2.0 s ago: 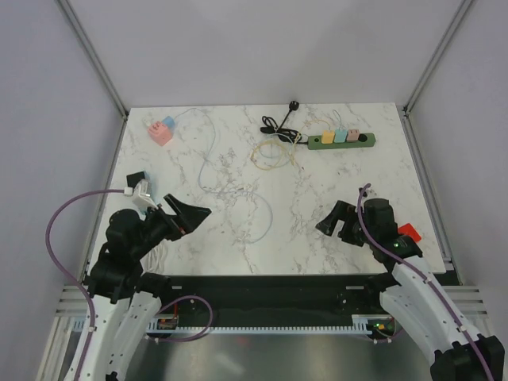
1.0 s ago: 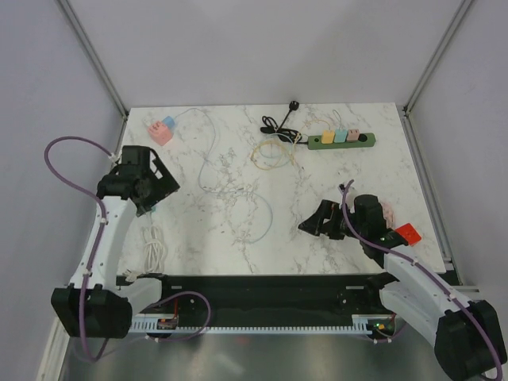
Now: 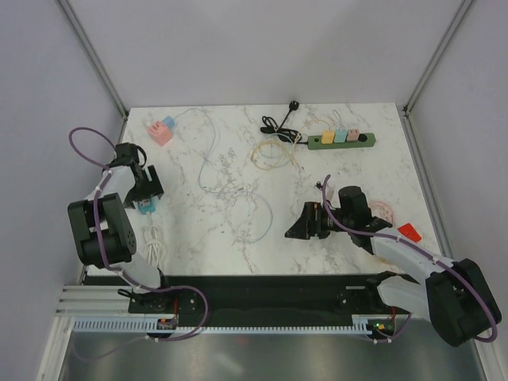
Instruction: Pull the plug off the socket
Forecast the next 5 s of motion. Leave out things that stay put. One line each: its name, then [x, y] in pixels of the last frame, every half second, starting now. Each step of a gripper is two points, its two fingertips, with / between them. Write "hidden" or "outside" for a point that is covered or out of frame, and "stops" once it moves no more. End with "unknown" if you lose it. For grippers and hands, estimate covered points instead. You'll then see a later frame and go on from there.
teal power strip: [145, 190] [147, 190] [168, 199] [192, 215] [202, 218] [202, 218] [202, 217] [205, 215] [211, 218] [214, 222] [219, 229]
black cube plug adapter: hidden hidden hidden hidden [199, 214] [199, 214] [199, 212] [202, 211] [207, 213] [209, 215] [211, 211]
robot's left gripper: [135, 206]/[158, 198] [141, 204]/[158, 198] [173, 210]/[190, 205] [191, 234]/[209, 227] [190, 218]/[214, 208] [187, 210]/[212, 205] [191, 209]/[208, 208] [192, 208]/[209, 207] [196, 212]/[212, 211] [197, 214]/[213, 213] [200, 210]/[216, 210]
robot's right gripper: [286, 234]/[298, 233] [287, 229]/[302, 227] [288, 227]/[304, 226] [285, 228]/[301, 227] [270, 227]/[287, 224] [246, 226]/[261, 222] [223, 229]/[237, 226] [212, 211]/[226, 215] [214, 197]/[225, 204] [208, 205]/[214, 209] [213, 214]/[219, 216]

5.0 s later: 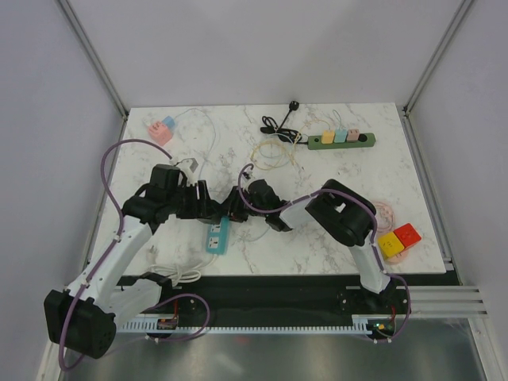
teal power strip: [219, 229] [220, 229] [223, 231] [229, 233] [231, 233] [231, 233] [231, 233] [231, 233] [231, 233] [231, 233] [225, 230]
black cube plug adapter: [211, 212] [198, 190] [203, 187] [226, 187] [264, 202] [295, 196] [305, 199] [303, 203] [298, 203] [293, 202] [291, 201]
robot's left gripper: [200, 211]/[216, 210] [184, 189]/[202, 188] [187, 186]/[204, 185] [208, 183]/[223, 180] [254, 201]/[270, 204] [286, 192]/[301, 194] [299, 197]/[313, 198] [294, 198]/[315, 199] [251, 187]/[272, 191] [212, 231]/[236, 233] [216, 236]/[233, 237]
robot's right gripper: [213, 214]/[219, 216] [208, 214]/[221, 217] [211, 215]/[227, 214] [248, 200]/[266, 201] [297, 192]/[317, 197] [310, 210]/[331, 215] [310, 212]/[332, 217] [311, 213]/[332, 217] [309, 214]/[331, 218] [304, 215]/[325, 217] [304, 221]/[324, 223]

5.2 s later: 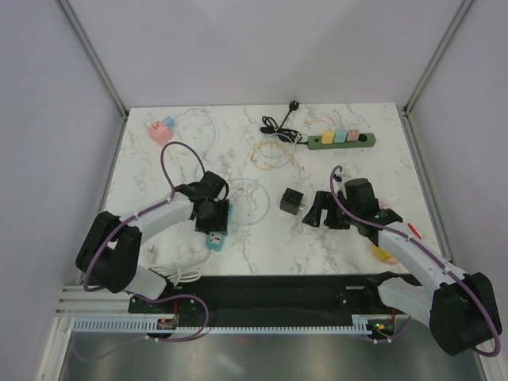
teal power strip: [220, 227] [170, 204] [147, 193] stops
pink cube socket: [160, 133] [160, 133] [160, 133] [160, 133] [160, 133] [161, 134] [162, 134] [164, 137] [172, 149] [186, 182] [192, 196]
blue charger plug: [168, 123] [168, 123] [168, 123] [168, 123] [168, 123] [169, 123] [170, 124] [173, 126] [181, 138] [198, 172] [203, 184]
thin light blue cable: [223, 172] [221, 173] [221, 173] [221, 173] [221, 173] [221, 173] [221, 173] [222, 174] [222, 180] [222, 198] [223, 206]
robot's left gripper: [211, 232]/[225, 232] [165, 214]/[178, 206] [144, 199]/[156, 191] [131, 169]/[151, 153] [144, 139]/[160, 122] [151, 141]/[167, 125] [155, 143]/[169, 128] [159, 137]/[171, 127] [165, 151]/[178, 142] [184, 194]/[200, 187] [183, 199]/[203, 190]
robot's right gripper: [303, 220]/[323, 222] [301, 222]/[321, 223] [301, 222]/[321, 223] [300, 223]/[319, 224] [300, 225]/[319, 227] [300, 227]/[319, 228] [300, 226]/[319, 228] [300, 226]/[319, 227] [300, 224]/[319, 225] [287, 222]/[304, 223] [239, 196]/[254, 198]

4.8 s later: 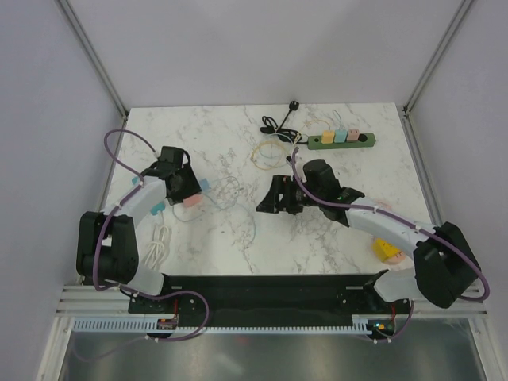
pink cube socket: [190, 196] [193, 195] [195, 195] [204, 197] [207, 199] [207, 197] [205, 199] [205, 199] [213, 192] [232, 184] [237, 180]
blue charger plug: [202, 186] [204, 182] [205, 182] [215, 188] [219, 189] [220, 188] [218, 189] [220, 190] [228, 188] [243, 182] [251, 177]
thin light blue cable: [223, 206] [222, 206] [222, 206] [224, 211] [224, 214] [225, 216] [225, 217] [225, 217] [228, 217] [241, 212] [247, 211]
small white plug: hidden hidden hidden hidden hidden hidden hidden hidden [211, 176] [225, 171] [236, 164]
robot's left gripper: [183, 199]/[199, 192] [184, 197]/[204, 187] [188, 198]/[204, 191] [197, 196]/[212, 190] [199, 199]/[214, 193] [200, 197]/[214, 191] [197, 197]/[212, 192] [194, 197]/[209, 191] [198, 196]/[213, 191] [187, 190]/[187, 190] [201, 189]/[219, 185]
robot's right gripper: [258, 208]/[274, 208] [226, 186]/[242, 191] [214, 180]/[229, 186] [211, 183]/[226, 190] [212, 182]/[227, 191] [215, 181]/[225, 189] [215, 181]/[223, 188] [219, 182]/[224, 189] [226, 181]/[231, 189] [246, 173]/[254, 180] [249, 171]/[254, 177]

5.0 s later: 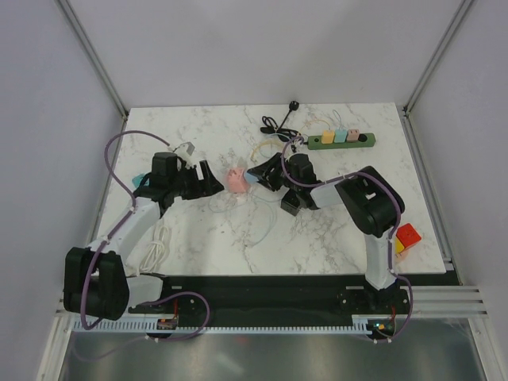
pink cube socket: [237, 180] [226, 195] [220, 200] [207, 201] [204, 197] [206, 195] [209, 195] [210, 196] [212, 197] [216, 198] [219, 199]
blue charger plug: [252, 177] [241, 187] [236, 191] [237, 185] [246, 189] [254, 193] [260, 197] [264, 194] stops
thin light blue cable: [248, 211] [243, 215] [240, 217] [242, 221] [248, 218] [253, 217] [258, 217] [262, 217] [264, 217] stops
small white plug: [237, 164] [226, 179] hidden hidden hidden hidden hidden hidden hidden hidden [223, 185]
robot's left gripper: [205, 190]/[223, 187] [214, 192]/[233, 191] [210, 193]/[229, 192] [205, 193]/[220, 191] [191, 191]/[208, 188] [199, 188]/[215, 186] [200, 188]/[216, 186] [201, 189]/[216, 187] [202, 189]/[218, 188] [209, 193]/[224, 192] [210, 192]/[224, 192]
robot's right gripper: [248, 172]/[254, 178] [237, 182]/[242, 188] [232, 185]/[236, 192] [236, 185]/[242, 191] [243, 181]/[250, 188] [251, 199]/[259, 203] [252, 191]/[270, 194] [247, 200]/[265, 202] [239, 187]/[254, 190] [220, 179]/[232, 187] [212, 182]/[223, 189]

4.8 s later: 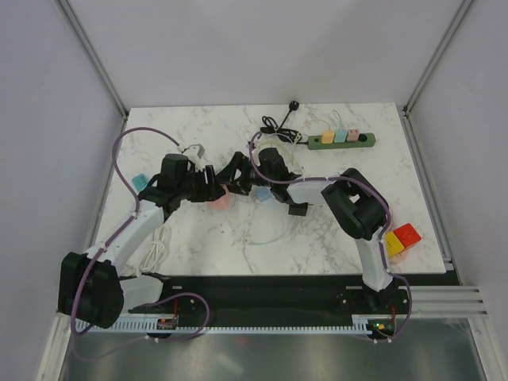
pink cube socket: [218, 199] [220, 198] [222, 196] [224, 193] [229, 203] [220, 203] [193, 192] [176, 187] [171, 188] stops
small white plug: [222, 186] [224, 184] [226, 181] [228, 177] [248, 162] [256, 165] [262, 180] [267, 193] [268, 201] [269, 202] [270, 208]
robot's left gripper: [210, 192]/[224, 191] [212, 190]/[226, 190] [212, 191]/[226, 191] [214, 187]/[228, 187] [219, 195]/[233, 195] [211, 196]/[226, 196] [183, 173]/[198, 168] [167, 185]/[180, 176] [160, 186]/[176, 175] [157, 178]/[178, 163] [171, 173]/[190, 159]
robot's right gripper: [212, 181]/[223, 189] [211, 177]/[223, 182] [212, 178]/[225, 181] [216, 173]/[228, 178] [231, 159]/[243, 168] [250, 157]/[263, 165] [253, 172]/[270, 172] [260, 195]/[277, 190] [259, 200]/[277, 195] [258, 201]/[276, 196] [260, 199]/[283, 192]

